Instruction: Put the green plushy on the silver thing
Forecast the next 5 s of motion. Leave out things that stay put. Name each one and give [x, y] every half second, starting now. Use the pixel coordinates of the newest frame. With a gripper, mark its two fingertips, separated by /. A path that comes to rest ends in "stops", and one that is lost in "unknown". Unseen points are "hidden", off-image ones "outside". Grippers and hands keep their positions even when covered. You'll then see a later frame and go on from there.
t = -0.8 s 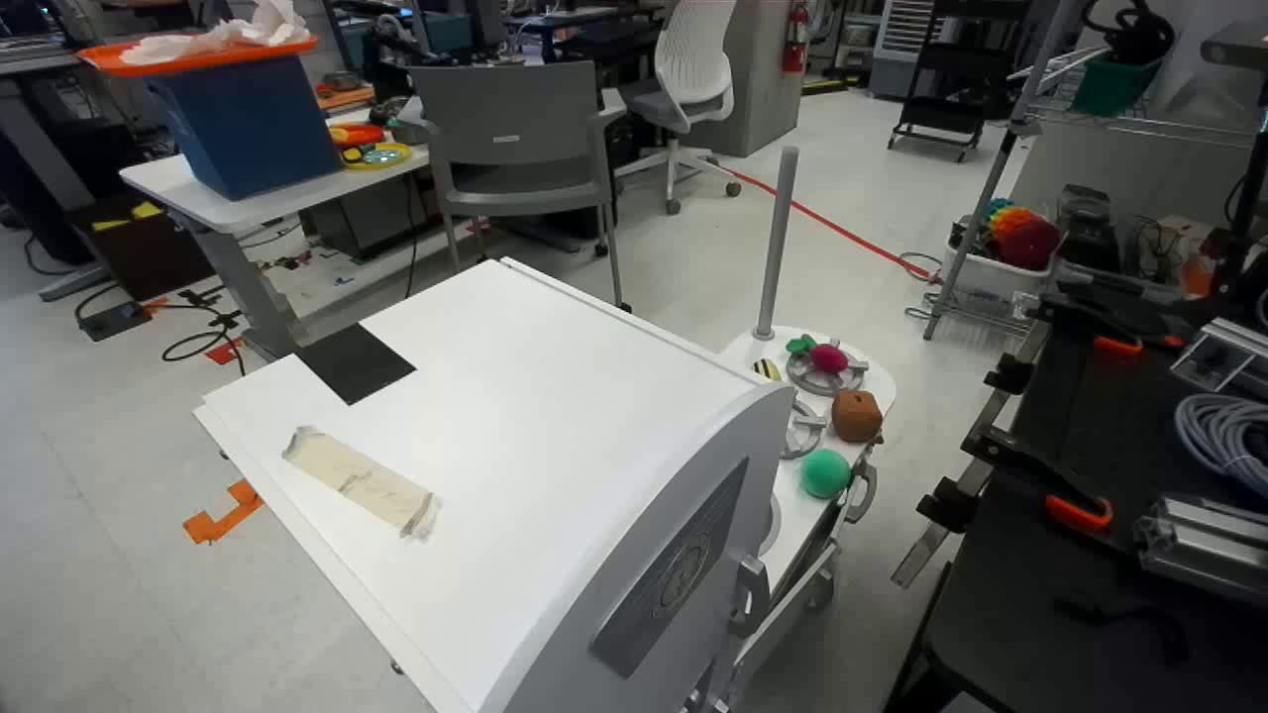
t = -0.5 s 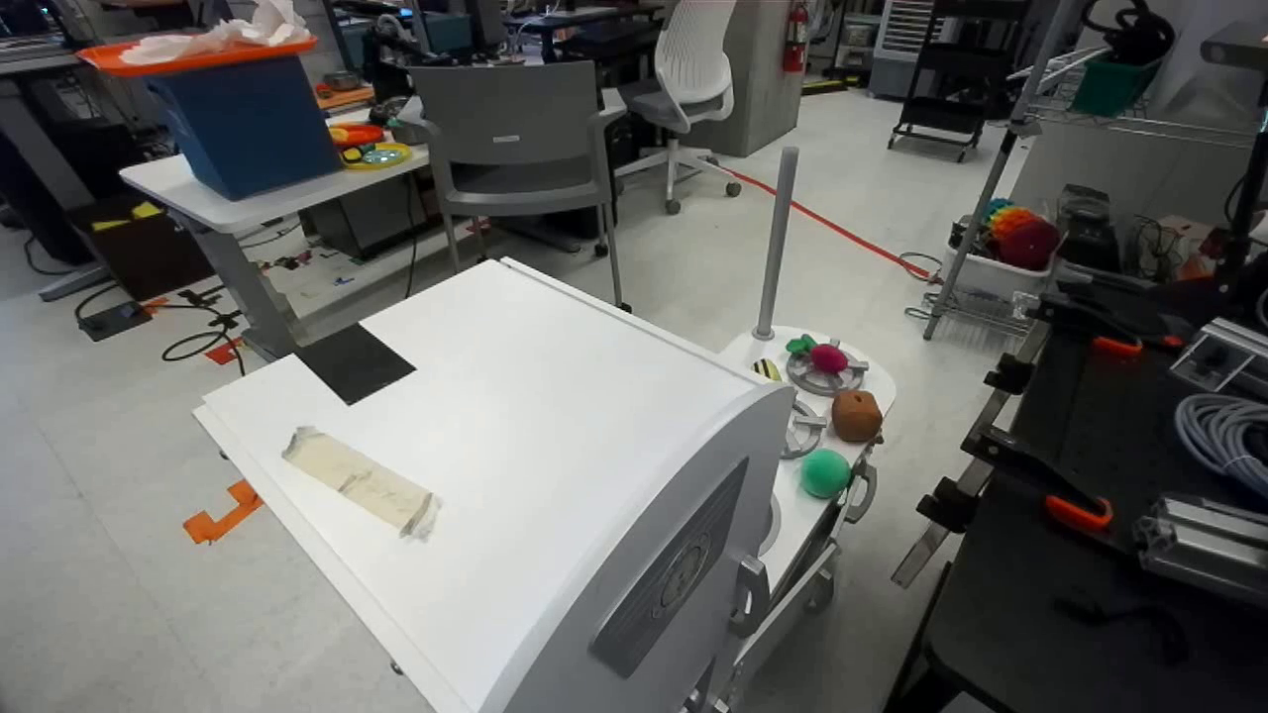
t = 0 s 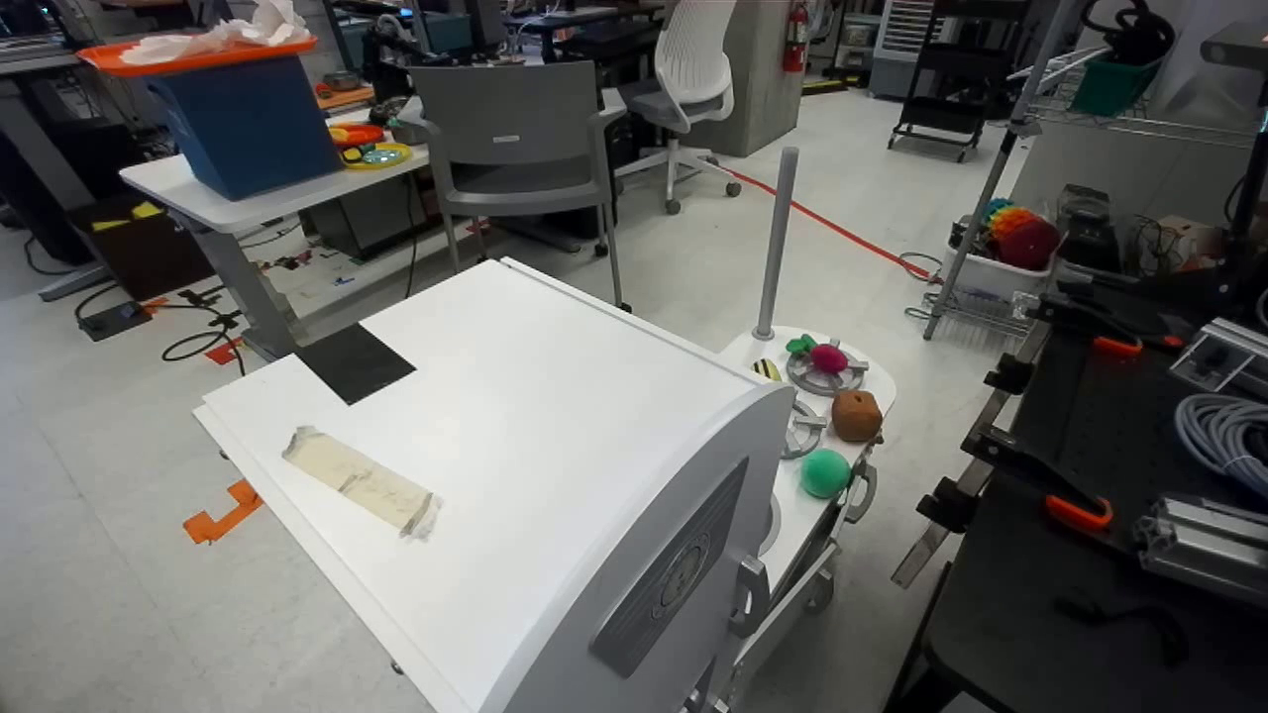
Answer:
green round plushy: [824, 473] [824, 473] [824, 473] [824, 473] [824, 473] [824, 473] [824, 473] [823, 471] [805, 443] [787, 405] hidden
gripper: outside outside outside [1016, 170]/[983, 207] [914, 281]/[886, 328] [859, 373]/[833, 421] [845, 429]/[819, 476] [823, 448]/[805, 480] [799, 443]/[792, 452] [790, 396]/[782, 402] [768, 386]/[760, 391]

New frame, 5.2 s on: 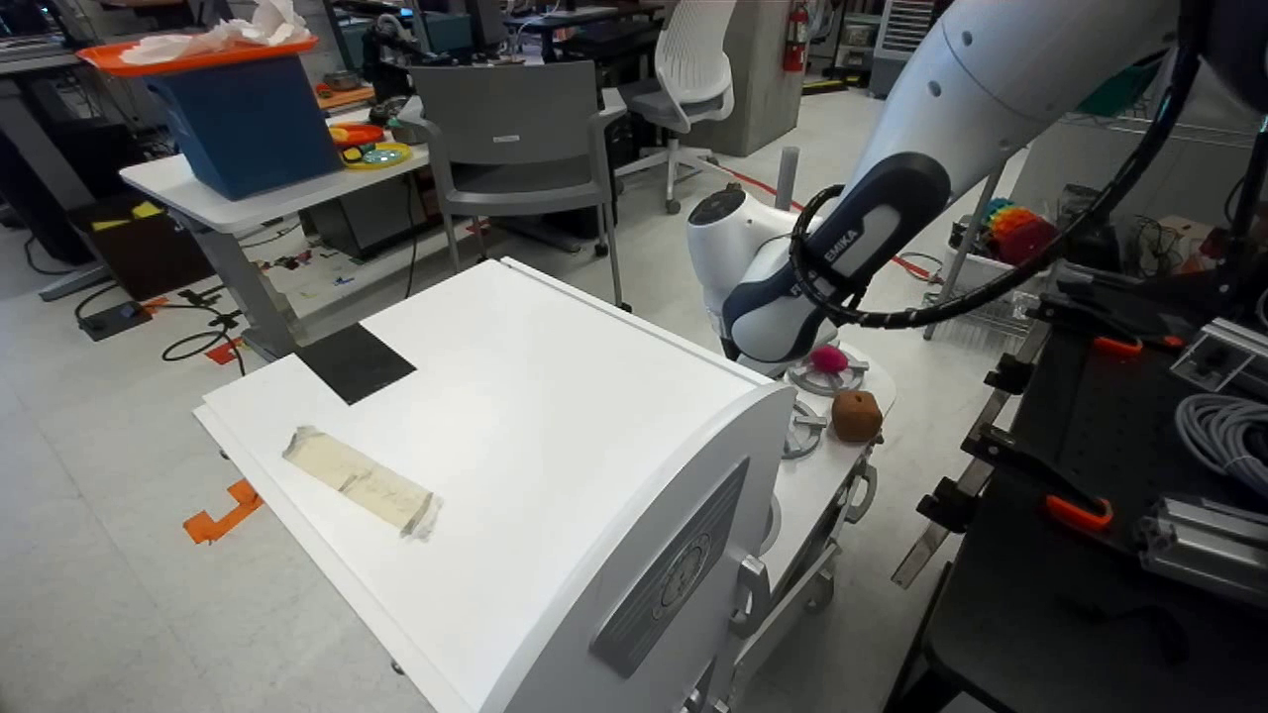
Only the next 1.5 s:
gripper: [768, 394]/[760, 400] [770, 391]/[755, 403] [796, 387]/[759, 417] [769, 373]/[732, 408]

